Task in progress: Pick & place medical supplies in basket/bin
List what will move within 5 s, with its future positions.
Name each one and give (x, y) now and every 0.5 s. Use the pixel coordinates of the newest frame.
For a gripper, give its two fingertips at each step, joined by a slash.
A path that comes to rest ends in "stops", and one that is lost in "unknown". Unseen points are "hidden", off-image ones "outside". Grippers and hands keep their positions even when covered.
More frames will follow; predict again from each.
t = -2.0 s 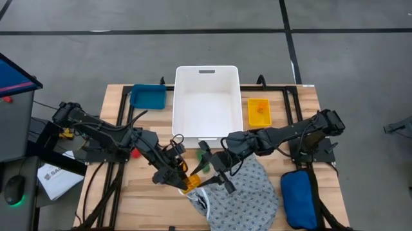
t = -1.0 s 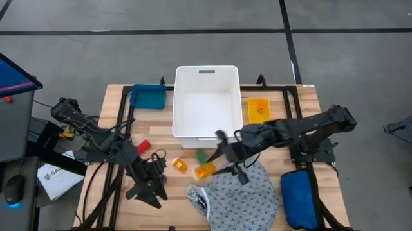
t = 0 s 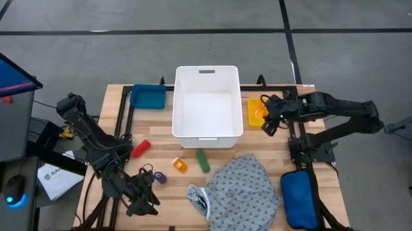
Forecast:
robot's left gripper: (160, 205)/(158, 214) (160, 205)/(158, 214) (162, 203)/(160, 212) (162, 203)/(160, 212) (162, 204)/(159, 213) (162, 204)/(159, 213) (166, 192)/(164, 203) (167, 165)/(165, 177) (169, 162)/(168, 173) (176, 165)/(181, 172) (174, 159)/(181, 164)
robot's right gripper: (263, 117)/(268, 110) (260, 113)/(266, 110) (257, 113)/(263, 112) (252, 114)/(258, 113) (250, 111)/(258, 109) (255, 111)/(263, 109) (250, 123)/(256, 121) (251, 126)/(257, 124) (250, 127)/(255, 125) (249, 128)/(254, 126) (249, 131)/(254, 129)

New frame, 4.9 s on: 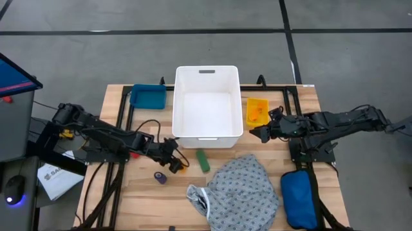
orange pill bottle: (180, 165) (180, 165) (183, 168) (191, 176) (190, 177) (191, 174) stops
robot's left gripper: (176, 162)/(183, 167) (173, 157)/(181, 162) (175, 160)/(184, 165) (184, 179)/(190, 184) (187, 187)/(184, 200) (188, 171)/(184, 186) (189, 165)/(186, 179) (188, 163)/(185, 178) (187, 165)/(184, 179) (188, 167)/(186, 178) (188, 168)/(186, 178)
robot's right gripper: (249, 131)/(254, 129) (249, 132)/(254, 130) (250, 135)/(254, 132) (250, 136)/(255, 134) (251, 137)/(255, 135) (251, 138)/(255, 135) (251, 138)/(256, 135) (252, 139)/(256, 136) stops

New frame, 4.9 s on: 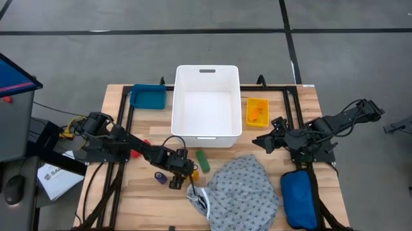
orange pill bottle: (191, 174) (191, 174) (192, 171) (197, 167) (202, 164) (202, 166) (203, 166) (203, 166) (204, 165) (210, 164) (218, 165)
robot's left gripper: (188, 168)/(186, 178) (187, 169)/(186, 178) (190, 167)/(189, 176) (196, 164)/(196, 173) (200, 163)/(199, 173) (200, 166)/(199, 175) (201, 166)/(200, 175) (201, 165)/(200, 175) (202, 164)/(201, 173) (201, 165)/(200, 174) (193, 170)/(192, 182)
robot's right gripper: (252, 141)/(256, 138) (252, 141)/(256, 138) (249, 152)/(249, 144) (234, 169)/(233, 156) (220, 168)/(218, 151) (215, 176)/(210, 155) (209, 173)/(204, 153) (208, 171)/(204, 155) (208, 169)/(205, 157) (208, 168)/(205, 158) (213, 171)/(210, 161)

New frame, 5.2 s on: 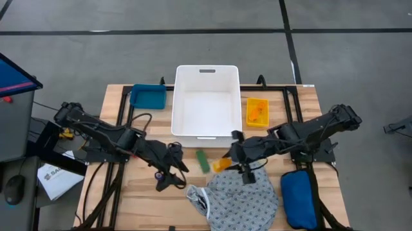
orange pill bottle: (221, 165) (252, 136) (261, 119) stops
robot's left gripper: (189, 172)/(186, 184) (183, 160)/(181, 172) (184, 160)/(181, 172) (184, 160)/(181, 172) (184, 160)/(181, 172) (184, 160)/(181, 172) (182, 160)/(180, 172) (148, 155)/(154, 163) (134, 150)/(142, 157) (137, 149)/(145, 155) (140, 146)/(147, 151)
robot's right gripper: (225, 167)/(223, 158) (259, 141)/(261, 133) (264, 119)/(269, 114) (261, 119)/(267, 116) (261, 115)/(267, 112) (259, 116)/(264, 113) (260, 113)/(263, 111) (257, 121)/(259, 120) (252, 126)/(256, 123) (251, 133)/(255, 129) (251, 134)/(256, 130)

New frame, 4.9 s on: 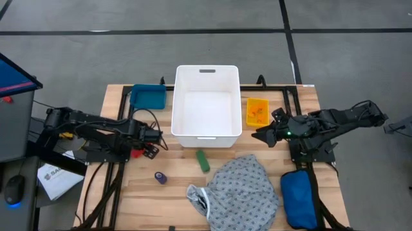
red bandage roll: (140, 149) (140, 149) (140, 149) (140, 149) (139, 150) (141, 151) (147, 142) (150, 119) (148, 95) (142, 83) (145, 81)
robot's left gripper: (140, 147)/(147, 152) (142, 145)/(149, 150) (142, 141)/(149, 146) (143, 142)/(150, 147) (142, 144)/(146, 148) (143, 146)/(147, 150) (149, 138)/(152, 141) (145, 111)/(150, 112) (143, 85)/(148, 85) (137, 74)/(142, 72) (142, 81)/(147, 80)

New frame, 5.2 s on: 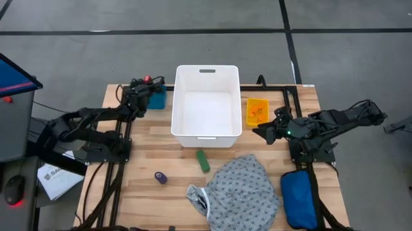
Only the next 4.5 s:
red bandage roll: (148, 83) (153, 85) (156, 86) (157, 87) (158, 88) (159, 89) stops
robot's left gripper: (146, 79)/(151, 79) (152, 82)/(156, 81) (154, 84)/(159, 83) (155, 84)/(160, 84) (156, 85)/(161, 84) (155, 81)/(162, 81) (152, 74)/(159, 74) (159, 82)/(164, 86) (167, 138)/(163, 144) (159, 165)/(153, 173)
robot's right gripper: (252, 130)/(257, 126) (252, 129)/(257, 126) (252, 129)/(258, 126) (252, 129)/(258, 126) (252, 130)/(258, 126) (252, 130)/(258, 126) (250, 132)/(256, 128) (250, 130)/(255, 126) (250, 134)/(255, 129) (250, 139)/(255, 134)

